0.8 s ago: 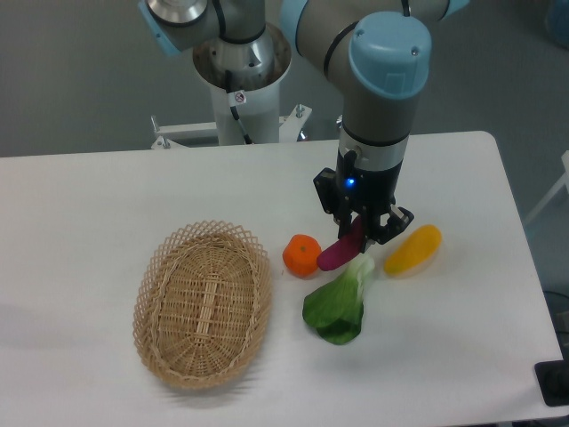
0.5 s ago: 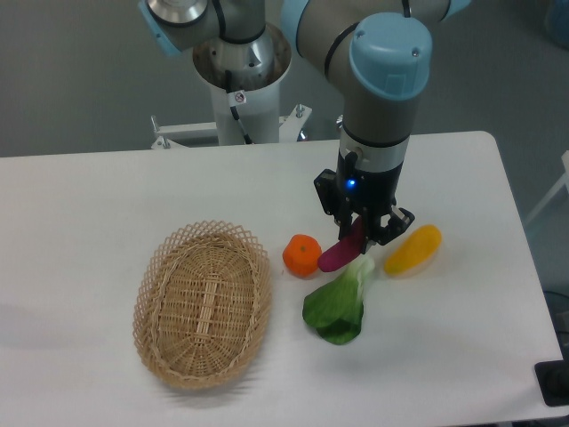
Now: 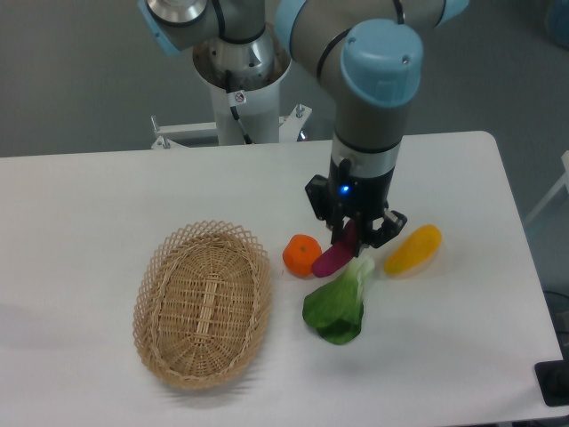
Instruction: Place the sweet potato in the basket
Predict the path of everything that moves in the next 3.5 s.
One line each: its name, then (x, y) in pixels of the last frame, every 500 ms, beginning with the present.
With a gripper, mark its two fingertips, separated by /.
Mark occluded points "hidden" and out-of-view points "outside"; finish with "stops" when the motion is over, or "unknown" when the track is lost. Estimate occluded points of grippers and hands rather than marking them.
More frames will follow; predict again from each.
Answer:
purple sweet potato: (337, 253) (281, 275) (224, 298) (191, 310) (188, 301) stops
gripper: (353, 248)/(340, 241) (293, 260)/(280, 254) (215, 295)/(202, 291) (206, 304)/(195, 299) (213, 305)/(182, 290) (213, 311)/(171, 293) (294, 291)/(244, 279) (373, 218)/(323, 197)

